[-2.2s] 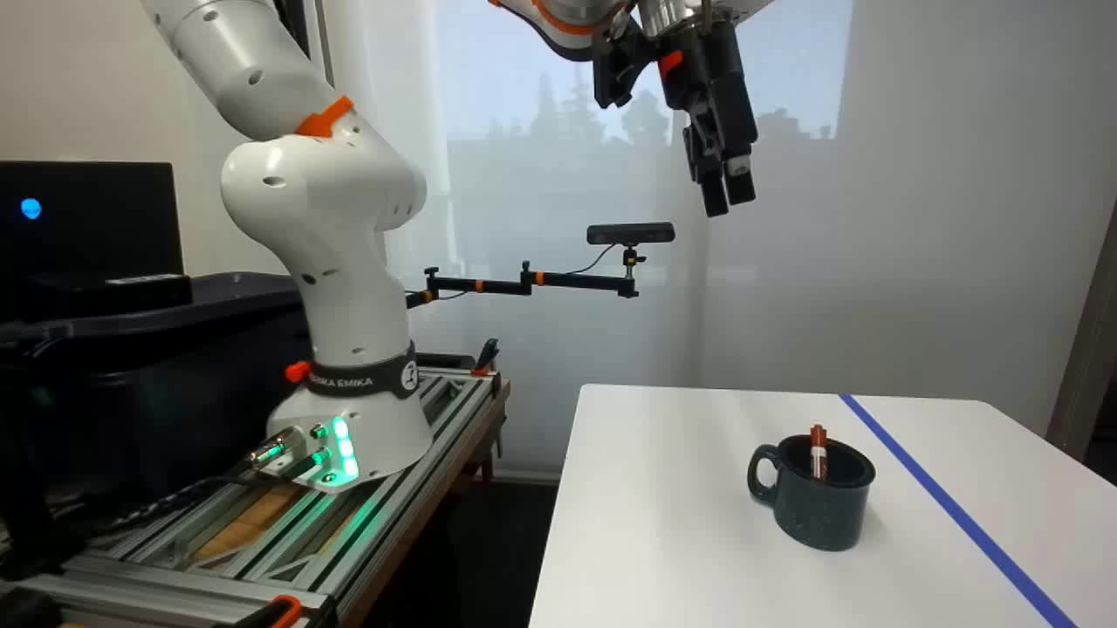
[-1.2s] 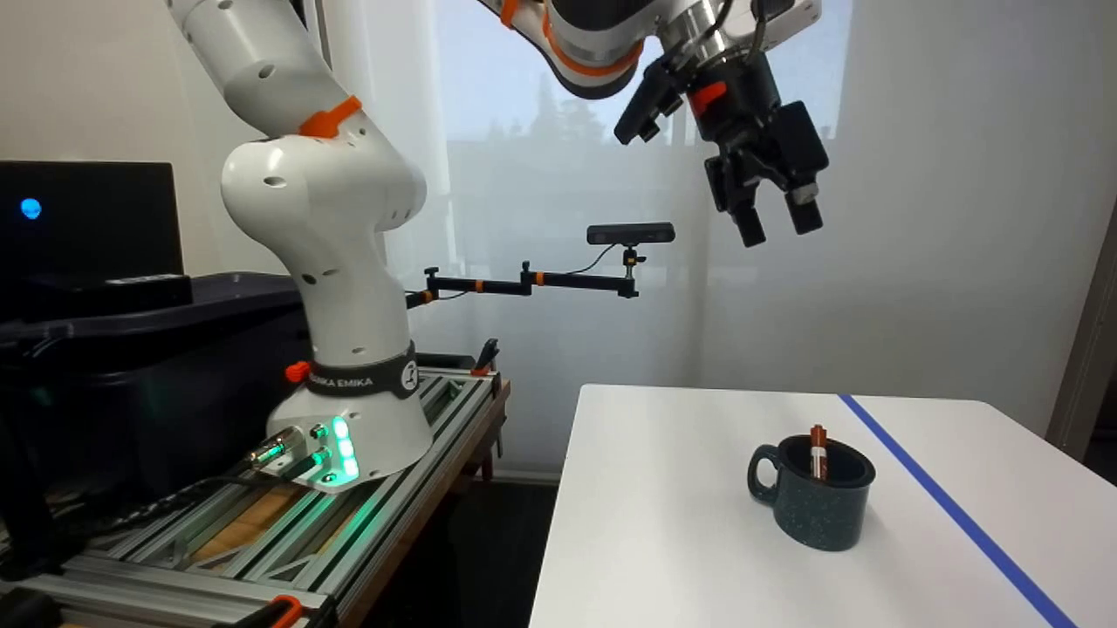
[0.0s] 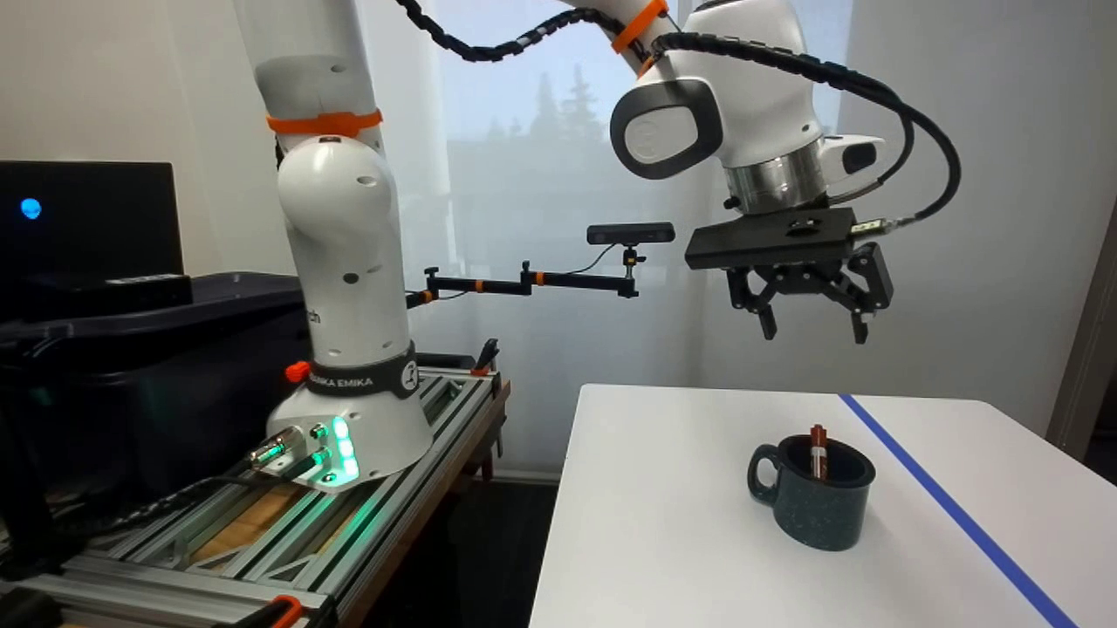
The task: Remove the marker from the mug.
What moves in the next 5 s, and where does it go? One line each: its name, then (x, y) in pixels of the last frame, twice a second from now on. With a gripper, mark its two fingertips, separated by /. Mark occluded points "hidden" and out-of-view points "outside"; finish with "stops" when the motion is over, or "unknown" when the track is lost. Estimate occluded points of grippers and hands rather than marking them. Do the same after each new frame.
gripper: (857, 339)/(773, 336) (881, 388)/(789, 379) (895, 437)/(804, 423) (898, 438)/(809, 427) (881, 431)/(797, 426) (860, 428)/(781, 421) (858, 429)/(780, 421) (857, 435)/(779, 426) (853, 441)/(779, 431) (842, 444)/(790, 436) (842, 449)/(791, 441)

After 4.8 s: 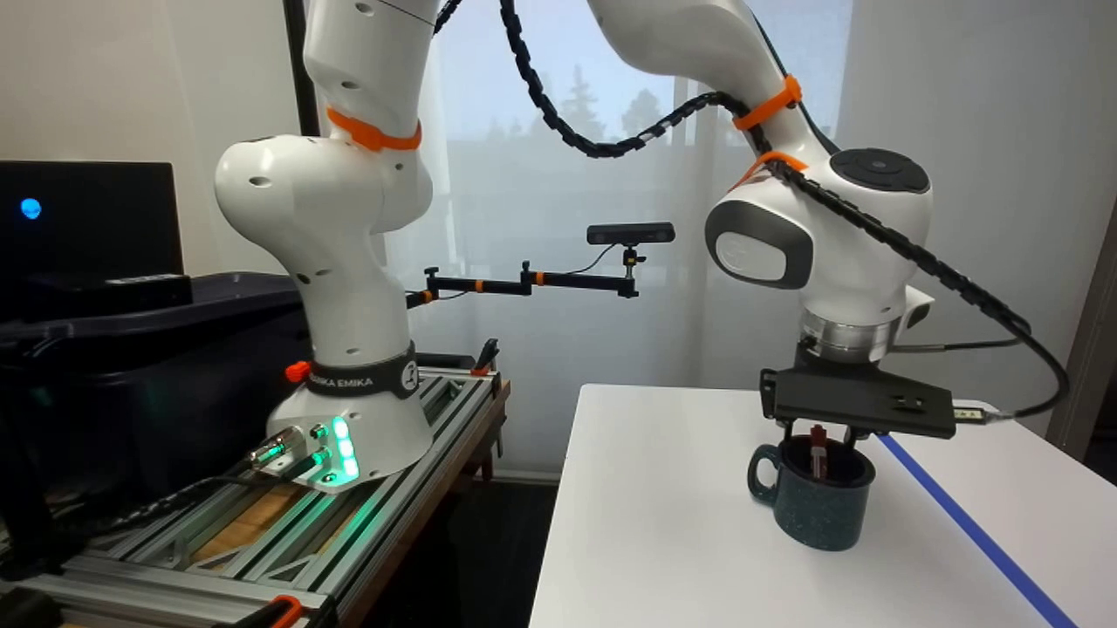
red and white marker: (819, 473) (819, 473) (820, 473) (825, 459) (829, 445) (789, 445) (748, 445) (716, 448) (717, 464) (727, 473) (733, 478)
gripper: (843, 446)/(786, 438) (843, 455)/(800, 447) (839, 465)/(803, 458) (831, 462)/(815, 460) (834, 430)/(817, 428) (809, 414)/(792, 412) (741, 426)/(725, 423) (718, 437)/(703, 436) (717, 449)/(703, 449) (723, 457)/(711, 459) (727, 464)/(715, 467)

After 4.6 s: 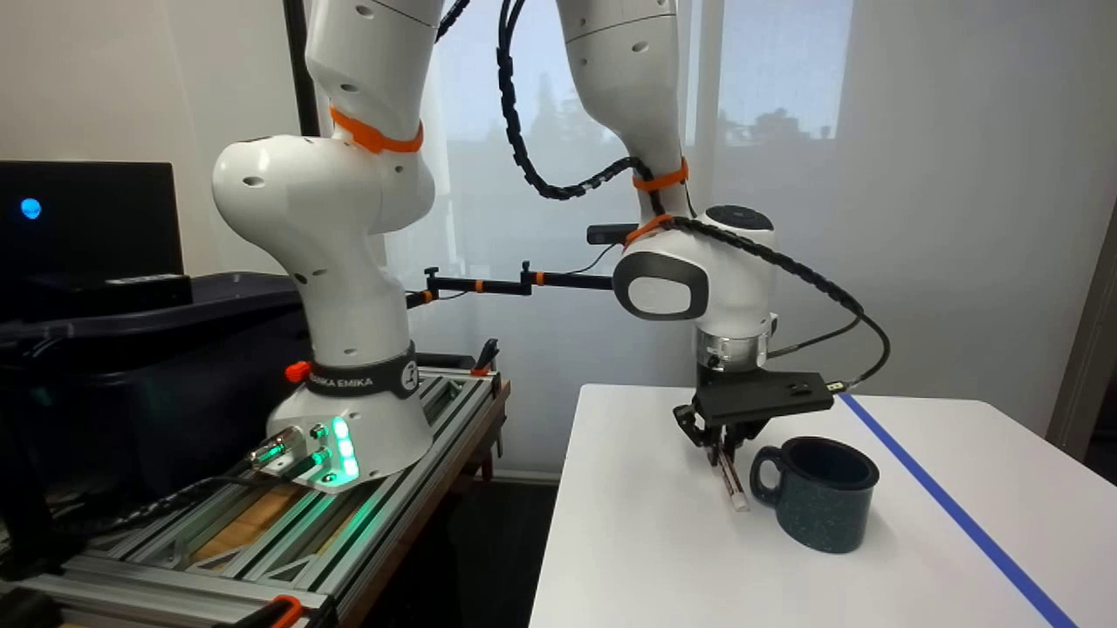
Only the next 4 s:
gripper: (725, 458)/(713, 460) (727, 466)/(716, 469) (738, 466)/(708, 472) (750, 434)/(696, 447) (747, 409)/(697, 428) (755, 380)/(713, 404) (768, 378)/(706, 391) (759, 366)/(692, 365) (757, 361)/(689, 354)

